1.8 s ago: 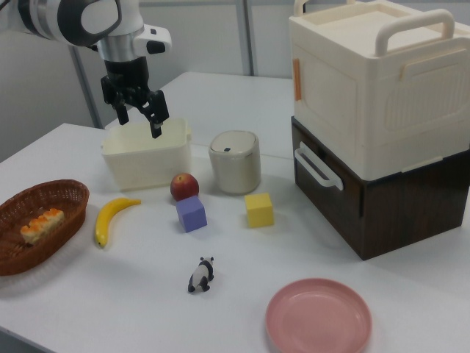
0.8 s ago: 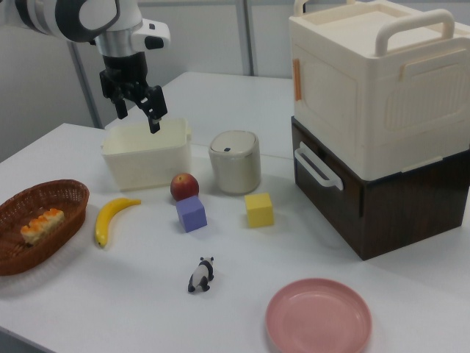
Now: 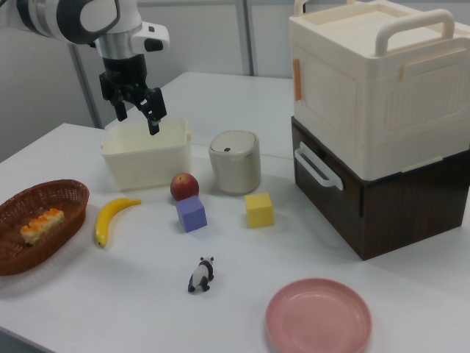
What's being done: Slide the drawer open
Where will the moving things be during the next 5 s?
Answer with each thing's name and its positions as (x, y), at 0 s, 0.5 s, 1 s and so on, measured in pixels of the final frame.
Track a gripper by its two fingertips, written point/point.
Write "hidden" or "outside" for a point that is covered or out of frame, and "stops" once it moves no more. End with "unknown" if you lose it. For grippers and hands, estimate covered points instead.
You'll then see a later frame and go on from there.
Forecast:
gripper: (154, 133)/(124, 121) (153, 133)/(124, 121) (155, 133)/(124, 123) (192, 129)/(152, 136) (234, 138)/(197, 155) (262, 164)/(226, 179) (281, 160)/(247, 178) (300, 163)/(268, 183) (309, 161)/(277, 182) (314, 163)/(283, 185) (318, 164)/(287, 185)

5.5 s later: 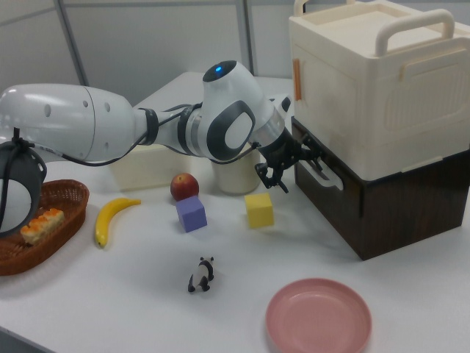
wooden drawer with white handle: (356, 158) (356, 158) (356, 158) (355, 158) (354, 159) (352, 160) (347, 161) (342, 163) (336, 165) (330, 167) (325, 169)
gripper: (318, 168)/(287, 189) (318, 170)/(288, 192) (317, 173)/(291, 192) (317, 173)/(292, 192) (317, 174)/(292, 192) (313, 176)/(289, 194) (308, 179)/(284, 197) (301, 180)/(277, 198) (292, 180)/(268, 197) (288, 181)/(265, 199) (274, 183)/(250, 200)

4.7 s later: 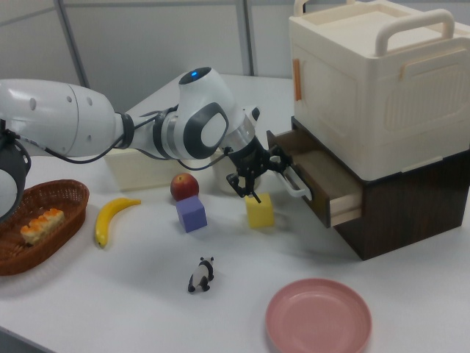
wooden drawer with white handle: (328, 168) (324, 170) (320, 171) (316, 173) (312, 174) stops
gripper: (283, 183)/(259, 200) (272, 184)/(247, 201) (271, 185)/(247, 202) (270, 184)/(246, 201) (264, 184)/(240, 201) (264, 184)/(239, 201) (263, 181)/(237, 199) (266, 176)/(239, 195) (266, 159)/(240, 178) (253, 151)/(227, 170) (213, 136)/(185, 152)

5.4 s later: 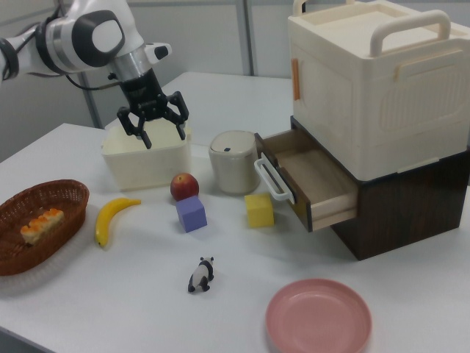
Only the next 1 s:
gripper: (182, 138)/(151, 147) (177, 141)/(145, 142) (174, 133)/(145, 130)

